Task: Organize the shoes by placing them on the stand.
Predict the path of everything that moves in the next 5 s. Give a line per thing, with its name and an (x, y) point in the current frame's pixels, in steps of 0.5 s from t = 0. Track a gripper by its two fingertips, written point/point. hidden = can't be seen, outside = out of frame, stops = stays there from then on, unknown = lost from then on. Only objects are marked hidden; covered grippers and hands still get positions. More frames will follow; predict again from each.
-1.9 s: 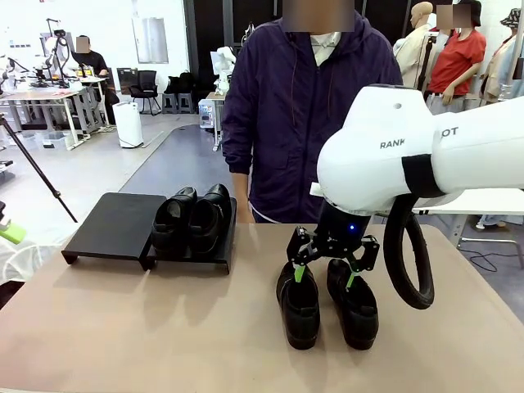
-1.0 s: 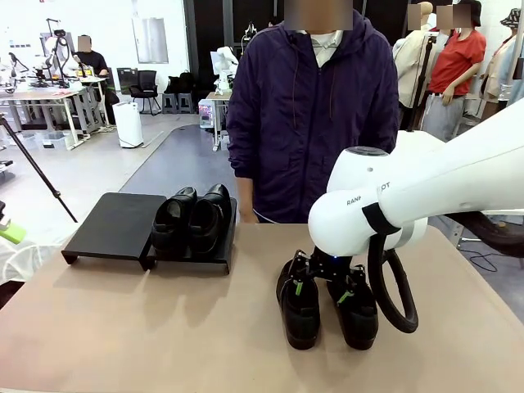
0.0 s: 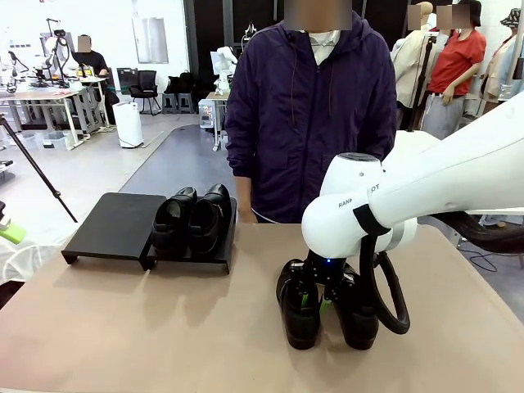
black leather shoe: (298, 305) (290, 303) (282, 302) (235, 339) (201, 345) (193, 336) stops
robot's right gripper: (321, 307)/(305, 303) (314, 305)/(312, 305) (306, 298)/(304, 297) (256, 350)/(253, 350) (220, 344)/(218, 344) (211, 334)/(209, 334) (215, 334)/(200, 333) (254, 303)/(217, 297) (435, 264)/(397, 257) outside/(516, 248) outside/(518, 268)

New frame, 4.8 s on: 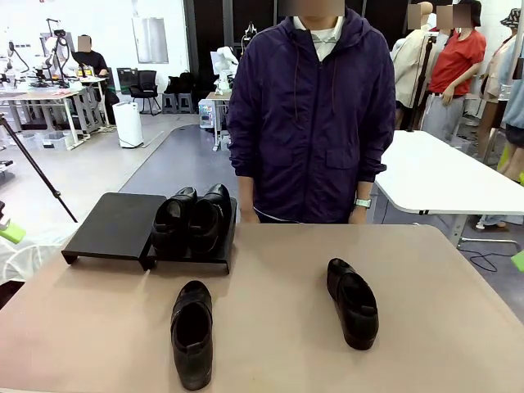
robot's left gripper: (21, 239)/outside (21, 239)/outside (25, 240)/outside (166, 311)/(110, 317) (231, 327)/(176, 344) (224, 335)/(165, 350) (243, 312)/(193, 322) (242, 316)/(197, 323) (238, 322)/(196, 327) (224, 324)/(205, 327) (211, 328)/(211, 328)

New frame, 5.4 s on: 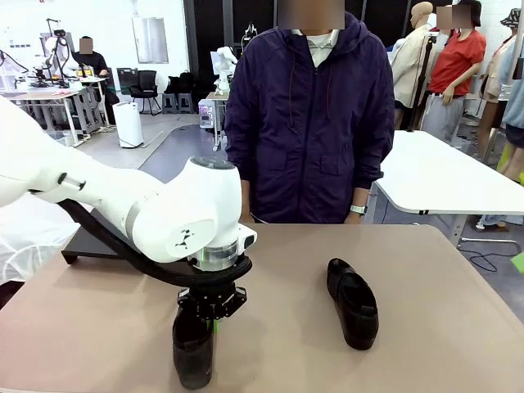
black leather shoe: (194, 334) (157, 329) (86, 279) (45, 269) (42, 266) (61, 241) (84, 216) (97, 214) stops
robot's left gripper: (212, 328)/(212, 328) (177, 325)/(177, 325) (99, 280)/(99, 280) (49, 260)/(49, 260) (51, 265)/(51, 265) (62, 252)/(62, 252) (96, 209)/(96, 209) (106, 214)/(106, 214) (103, 214)/(103, 214) (102, 211)/(102, 211) (109, 210)/(95, 208)

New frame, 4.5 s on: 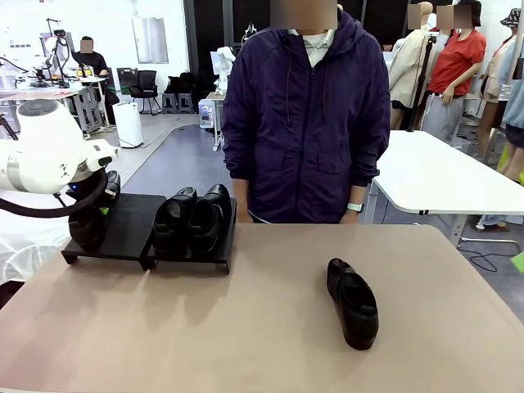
robot's left gripper: (102, 211)/(102, 211) (109, 210)/(95, 208) (117, 205)/(87, 200) (72, 205)/(41, 200) outside outside outside stops
robot's right gripper: outside/(518, 268) outside/(518, 268) outside/(518, 268) outside/(518, 268) outside/(518, 268) outside/(518, 268) outside/(518, 268) outside/(513, 268) (420, 272)/(382, 278) (369, 270)/(332, 277) (378, 269)/(340, 274)

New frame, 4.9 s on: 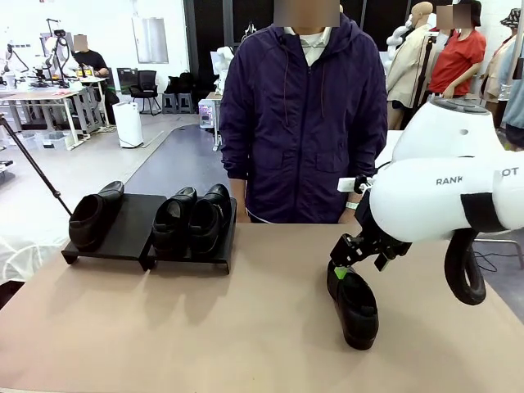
black leather shoe: (354, 304) (354, 304) (354, 304) (354, 304) (354, 304) (355, 304) (351, 312) (318, 349) (294, 349) (274, 339) (254, 328)
robot's right gripper: (379, 268)/(341, 273) (365, 295)/(326, 296) (357, 299)/(319, 297) (354, 296)/(324, 294) (345, 296)/(332, 295) (341, 295)/(340, 295) (340, 291)/(338, 291) (300, 337)/(298, 337) (263, 318)/(261, 318) (241, 310)/(239, 310) (248, 309)/(233, 309)

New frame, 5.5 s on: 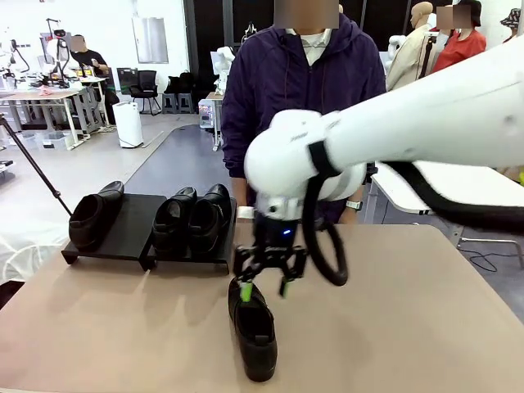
robot's left gripper: outside outside outside outside outside (68, 270)/(19, 280) (232, 335)/(176, 346) (252, 340)/(196, 354) (255, 330)/(202, 343) (264, 312)/(219, 325) (253, 317)/(212, 330)
robot's right gripper: (283, 296)/(249, 297) (451, 285)/(409, 274) outside stops

